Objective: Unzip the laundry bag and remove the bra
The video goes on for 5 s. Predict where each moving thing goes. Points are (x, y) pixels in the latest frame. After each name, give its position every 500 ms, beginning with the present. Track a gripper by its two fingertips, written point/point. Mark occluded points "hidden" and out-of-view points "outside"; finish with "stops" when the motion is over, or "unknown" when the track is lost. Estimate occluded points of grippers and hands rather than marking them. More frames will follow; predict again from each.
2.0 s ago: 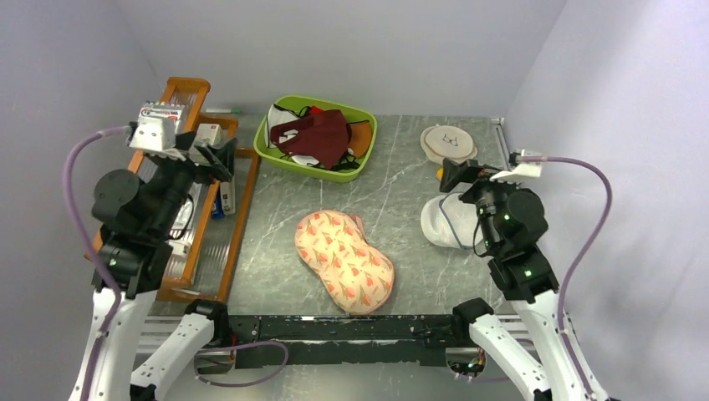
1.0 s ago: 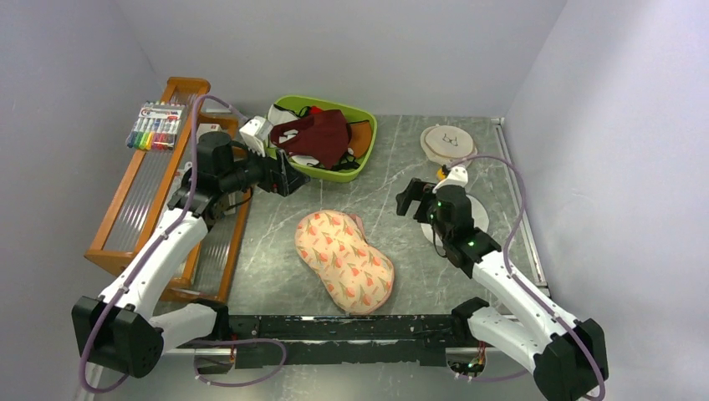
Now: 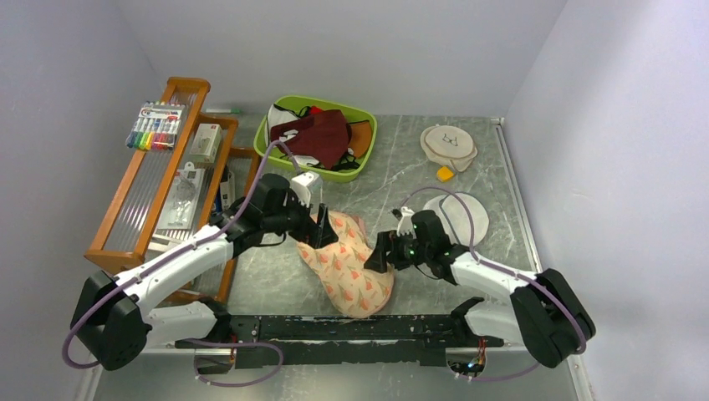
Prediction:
peach floral laundry bag: (346, 264) (340, 261) (330, 239) (326, 232) (325, 231) (332, 225) (341, 215) (343, 219) (337, 223) (327, 223) (323, 224)
robot's left gripper: (318, 226)/(337, 238) (325, 231)/(345, 243) (327, 232)/(346, 255) (339, 232)/(358, 257) (335, 225)/(355, 250) (327, 226)/(347, 253) (328, 232)/(339, 265) (327, 238)/(333, 266) (330, 244)/(334, 263) (333, 255)/(333, 255) (335, 251)/(335, 251)
robot's right gripper: (365, 265)/(384, 260) (364, 252)/(365, 252) (349, 220)/(358, 218) (365, 253)/(385, 249) (357, 263)/(364, 264) (362, 249)/(363, 249) (367, 224)/(368, 224) (366, 233)/(366, 233) (355, 237)/(355, 237) (349, 231)/(349, 231) (355, 200)/(375, 193)

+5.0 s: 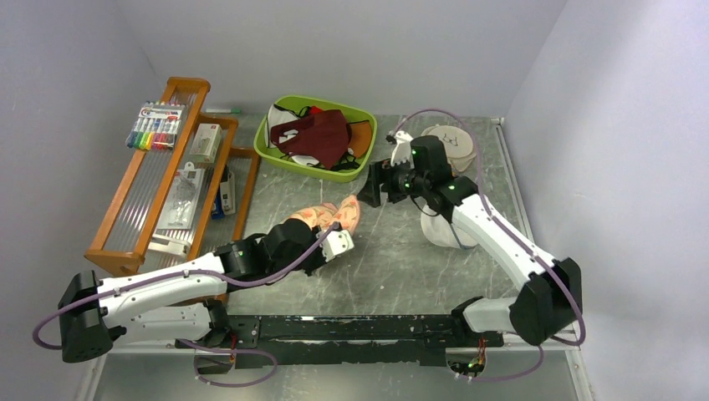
robot's left gripper: (334, 251)/(334, 251) (328, 235)/(328, 235) (327, 229)/(327, 229) (328, 230)/(328, 230) (328, 229)/(328, 229) (328, 230)/(328, 230) (328, 230)/(328, 230) (333, 228)/(333, 228) (333, 229)/(333, 229) (327, 227)/(334, 241) (338, 222)/(351, 234)
robot's right gripper: (358, 197)/(380, 189) (389, 199)/(420, 188) (346, 244)/(359, 209) (332, 246)/(334, 224) (329, 234)/(330, 221) (331, 226)/(332, 220) (332, 224)/(332, 222) (343, 210)/(343, 209) (359, 189)/(360, 189) (359, 207)/(360, 206) (357, 227)/(358, 226)

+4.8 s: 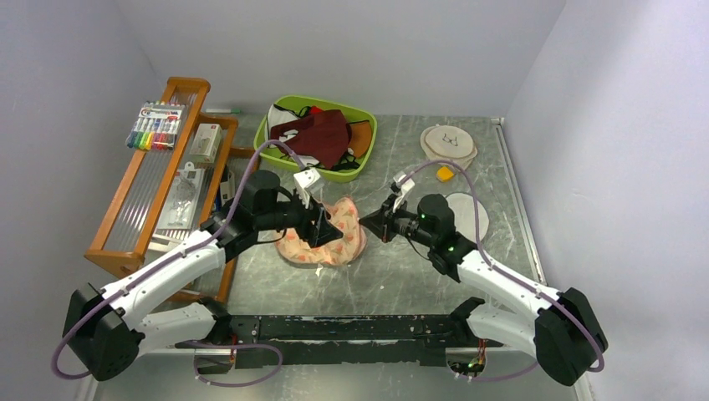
robot's left gripper: (331, 217)/(342, 235) (354, 232)/(368, 243) (349, 237)/(357, 242) (351, 243)/(351, 243) (345, 250)/(345, 250) (341, 259)/(341, 259) (335, 265)/(335, 265) (332, 250)/(350, 258) (342, 242)/(354, 248) (341, 246)/(353, 252) (346, 249)/(346, 249)
robot's right gripper: (359, 220)/(360, 219) (357, 229)/(357, 228) (358, 233)/(358, 232) (356, 241)/(356, 240) (361, 237)/(362, 236) (364, 229)/(365, 228) (361, 233)/(362, 233) (356, 238)/(357, 237) stops

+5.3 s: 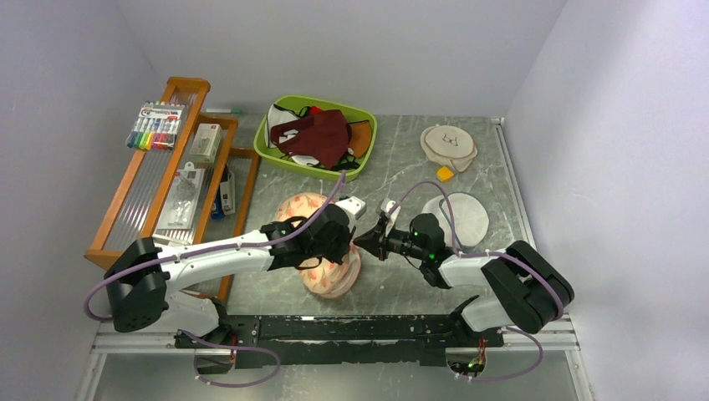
peach floral laundry bag: (318, 245) (330, 251) (339, 244) (338, 241) (337, 242) (336, 243) (333, 246) (331, 250) (329, 253) (324, 253) (320, 254)
robot's left gripper: (349, 250)/(349, 250) (358, 266)/(358, 266) (345, 268)/(345, 268) (342, 246)/(358, 262) (344, 232)/(361, 245) (352, 239)/(352, 239) (355, 252)/(355, 252) (349, 263)/(349, 263) (334, 260)/(335, 261) (343, 239)/(359, 254) (351, 232)/(363, 243)
robot's right gripper: (353, 240)/(354, 239) (359, 234)/(360, 233) (368, 231)/(369, 230) (364, 230)/(365, 229) (363, 230)/(363, 230) (362, 231)/(363, 230) (364, 229)/(365, 229) (373, 222)/(374, 222) (375, 224)/(376, 224) (366, 227)/(366, 226) (363, 229)/(364, 229)

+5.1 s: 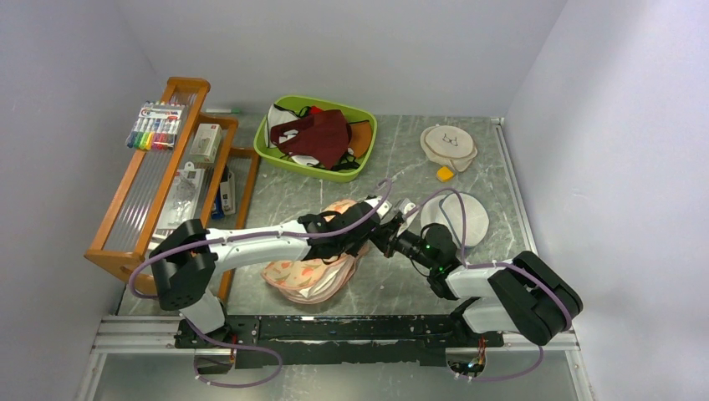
peach floral laundry bag: (319, 255) (315, 257) (311, 259) (307, 253) (306, 250) (305, 247) (305, 246) (307, 245) stops
robot's left gripper: (354, 235)/(360, 241) (354, 241)/(354, 241) (353, 256)/(353, 256) (332, 250)/(337, 255) (341, 238)/(356, 255) (352, 237)/(359, 244) (347, 247)/(347, 247) (342, 261)/(342, 261) (344, 239)/(358, 253) (358, 234)/(359, 235) (361, 240)/(361, 240)

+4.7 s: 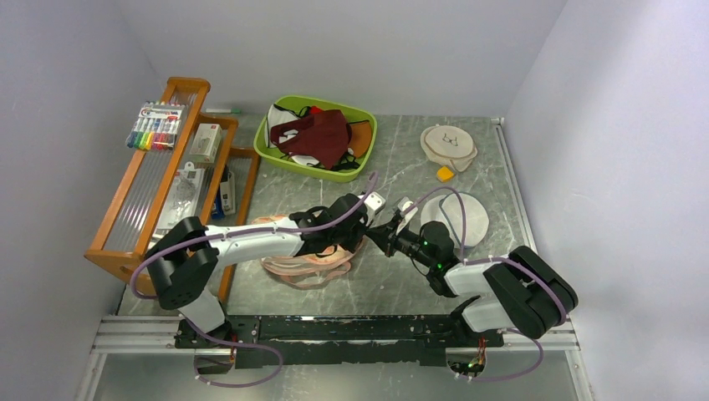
peach floral laundry bag: (309, 249) (309, 250) (316, 253) (316, 253) (317, 254) (318, 254) (317, 254) (317, 255) (319, 255) (330, 255) (332, 250)
robot's left gripper: (358, 237)/(362, 240) (361, 240)/(361, 240) (366, 249)/(366, 249) (360, 262)/(360, 262) (355, 267)/(357, 270) (344, 257)/(360, 272) (351, 247)/(369, 261) (353, 255)/(353, 255) (355, 259)/(355, 259) (352, 235)/(367, 250) (299, 132)/(327, 146)
robot's right gripper: (365, 230)/(366, 229) (365, 230)/(366, 229) (366, 227)/(367, 227) (367, 227)/(368, 226) (368, 229)/(369, 228) (367, 230)/(368, 229) (364, 231)/(365, 230) (364, 231)/(365, 230) (363, 232)/(364, 231) (372, 224)/(373, 223) (376, 215)/(399, 207)

